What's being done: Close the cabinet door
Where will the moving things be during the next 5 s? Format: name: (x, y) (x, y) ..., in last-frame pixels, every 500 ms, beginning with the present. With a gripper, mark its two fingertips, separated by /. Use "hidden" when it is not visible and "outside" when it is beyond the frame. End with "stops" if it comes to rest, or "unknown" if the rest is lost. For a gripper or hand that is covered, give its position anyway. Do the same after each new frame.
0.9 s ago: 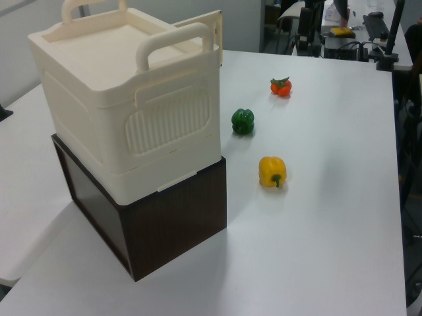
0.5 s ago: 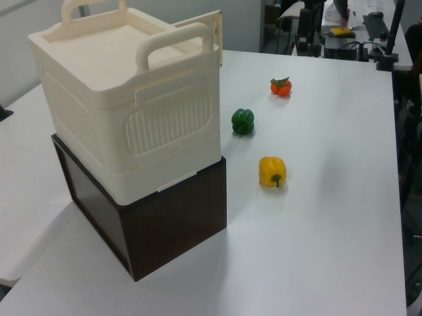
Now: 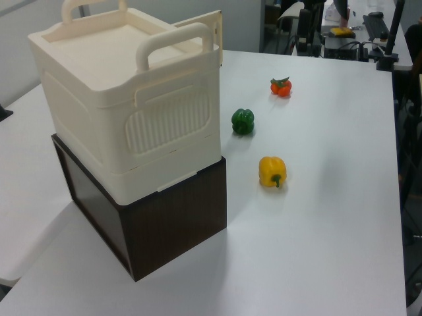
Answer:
cream plastic cabinet door: (186, 51) (186, 51) (186, 51) (186, 51) (186, 51) (186, 51) (186, 51) (189, 52) (194, 55) (198, 60) (197, 69)
gripper: (309, 43)/(303, 51) (309, 43)/(303, 51) (303, 43)/(300, 47) (283, 38)/(283, 38) (248, 16)/(248, 16) (222, 13)/(222, 13) (201, 30)/(201, 30) (195, 40)/(195, 40) (207, 54)/(207, 54) (219, 70)/(219, 70) (214, 87)/(214, 87)

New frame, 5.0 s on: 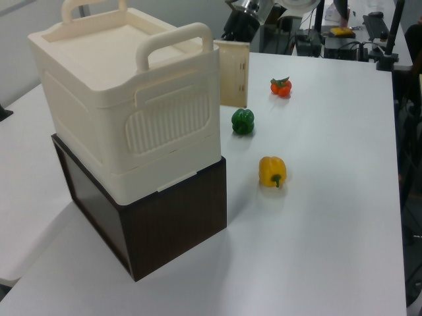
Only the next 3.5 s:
cream plastic cabinet door: (197, 69) (184, 75) hidden hidden hidden hidden hidden hidden
gripper: (214, 86)/(214, 86) (205, 100)/(205, 100) (198, 107)/(198, 107) (215, 111)/(214, 111) (274, 83)/(265, 86) (310, 43)/(293, 51) (305, 30)/(294, 38) unknown

